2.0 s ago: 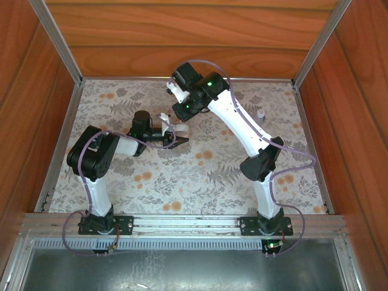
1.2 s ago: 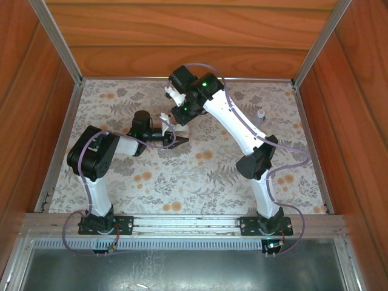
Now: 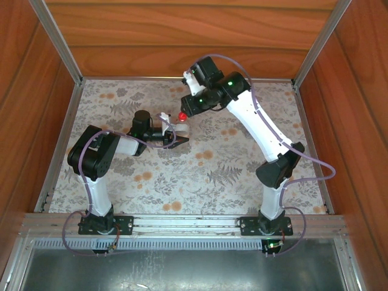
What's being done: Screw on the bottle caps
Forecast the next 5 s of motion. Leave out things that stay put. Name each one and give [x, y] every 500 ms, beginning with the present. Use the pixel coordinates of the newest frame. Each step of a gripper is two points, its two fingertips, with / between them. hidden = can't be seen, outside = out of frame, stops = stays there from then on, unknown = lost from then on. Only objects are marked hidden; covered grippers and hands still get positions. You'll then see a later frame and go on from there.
robot's right gripper: [182, 111]/[194, 106] [184, 113]/[190, 112] [184, 109]/[191, 108] [182, 110]/[187, 109] [182, 111]/[185, 110] [183, 111]/[184, 111] [186, 116]/[187, 116] [185, 116]/[189, 116] [184, 111]/[187, 111] stops

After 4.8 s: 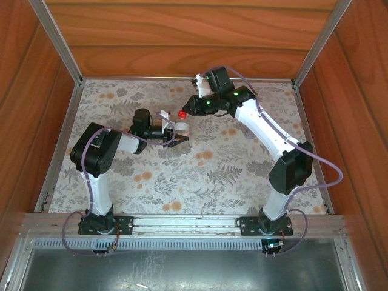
robot's right gripper: [183, 110]/[186, 110] [182, 111]/[187, 111] [182, 113]/[186, 112] [180, 113]/[190, 113] [189, 118]/[198, 109] [188, 131]/[190, 116] [184, 127]/[186, 115] [183, 127]/[184, 117] [182, 127]/[183, 119] stops

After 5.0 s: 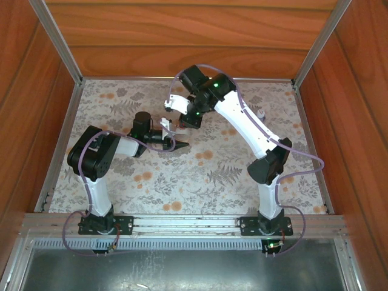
robot's right gripper: [181, 127]/[183, 121] [182, 126]/[187, 122] [180, 123]/[187, 122] [182, 122]/[189, 121] [183, 125]/[195, 122] [184, 128]/[196, 118] [191, 139]/[193, 124] [188, 135]/[189, 124] [189, 132]/[190, 125] stops

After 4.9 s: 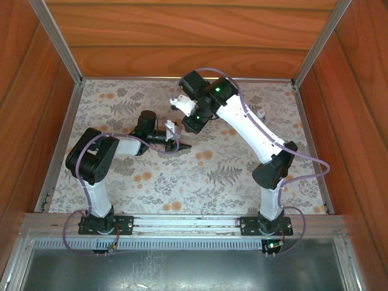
robot's right gripper: [188, 130]/[192, 125] [186, 127]/[193, 126] [185, 130]/[200, 125] [189, 135]/[200, 121] [191, 135]/[193, 121] [192, 135]/[193, 125] [192, 134]/[193, 128] [189, 131]/[194, 127] [184, 129]/[193, 128] [194, 127]/[203, 120] [185, 120]/[193, 107]

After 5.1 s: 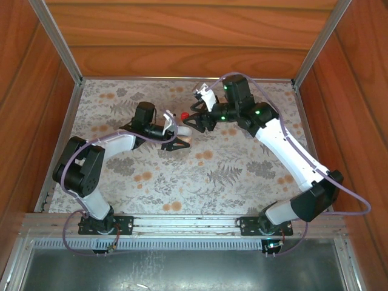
clear bottle with red cap: [184, 129] [184, 129] [184, 130] [184, 130] [184, 134] [183, 137] [183, 140] stops
robot's left gripper: [191, 135]/[189, 145] [191, 135]/[189, 145] [191, 133]/[189, 146] [191, 132]/[189, 144] [190, 132]/[189, 143] [188, 134]/[188, 145] [188, 140]/[188, 152] stops
robot's right gripper: [184, 121]/[192, 109] [179, 120]/[183, 114] [180, 119]/[182, 115] [181, 120]/[184, 115] [181, 123]/[186, 113] [189, 124]/[195, 112] [191, 139]/[194, 127] [191, 142]/[193, 131] [190, 142]/[192, 133] stops

